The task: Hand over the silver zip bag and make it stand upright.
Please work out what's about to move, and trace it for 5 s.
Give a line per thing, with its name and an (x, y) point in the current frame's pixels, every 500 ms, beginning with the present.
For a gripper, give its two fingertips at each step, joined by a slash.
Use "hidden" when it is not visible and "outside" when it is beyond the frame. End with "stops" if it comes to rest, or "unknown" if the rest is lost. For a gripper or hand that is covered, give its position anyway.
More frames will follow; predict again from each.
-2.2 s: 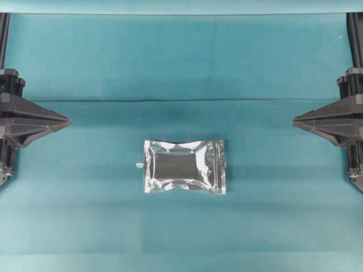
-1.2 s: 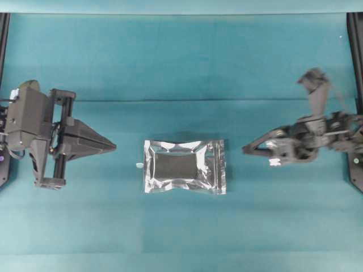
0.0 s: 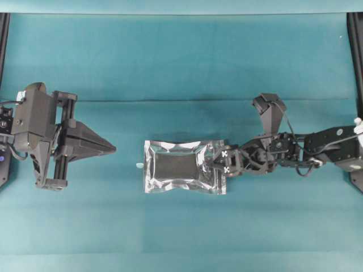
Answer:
silver zip bag: (185, 167) (184, 167) (183, 168) (181, 167) (186, 166) (196, 165) (197, 164) (192, 162) (190, 155) stops
right gripper: (208, 163)/(211, 160) (199, 163)/(203, 160) (203, 164)/(205, 162) (204, 164)/(206, 162) (205, 163)/(205, 161) (204, 162)/(205, 160) (201, 161)/(201, 157) (197, 157)/(197, 154) (195, 153)/(195, 149) (192, 152)/(192, 149) (192, 155)/(192, 152)

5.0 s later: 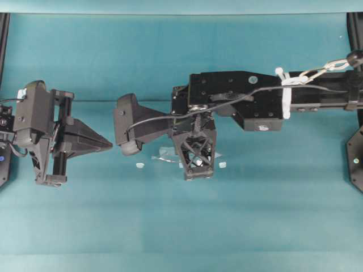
silver zip bag: (187, 155) (188, 156) (186, 155) (185, 155) (184, 154) (184, 154) (184, 154) (184, 154) (185, 152) (188, 148) (191, 144)
left gripper: (112, 147)/(112, 144) (112, 147)/(112, 144) (113, 149)/(113, 147) (128, 162)/(128, 136) (152, 166)/(152, 135) (177, 168)/(177, 137) (183, 165)/(182, 143) (184, 161)/(183, 148) (185, 160)/(184, 149) stops
right gripper: (192, 155)/(192, 152) (191, 154)/(191, 151) (190, 153)/(190, 150) (189, 155)/(189, 151) (189, 155)/(189, 152) (188, 155)/(188, 152) (188, 155)/(188, 152) (188, 155)/(188, 152) (189, 155)/(188, 146) (185, 154)/(184, 135) (178, 151)/(177, 118)

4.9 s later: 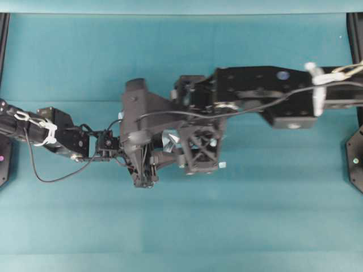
silver zip bag: (191, 143) (189, 148) (188, 150) (188, 150) (188, 150) (188, 151) (188, 151) stops
right gripper: (177, 152)/(177, 120) (199, 149)/(198, 115) (229, 147)/(229, 112) (246, 145)/(247, 110) (249, 146)/(250, 111) (252, 146)/(253, 111) (253, 146)/(254, 111) stops

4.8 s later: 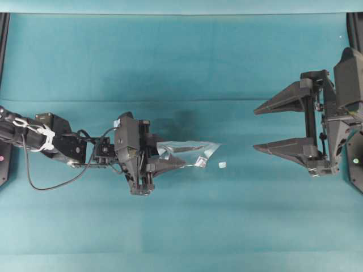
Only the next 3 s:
right gripper: (253, 147)/(254, 112) (255, 151)/(255, 117) (257, 154)/(257, 122) stops

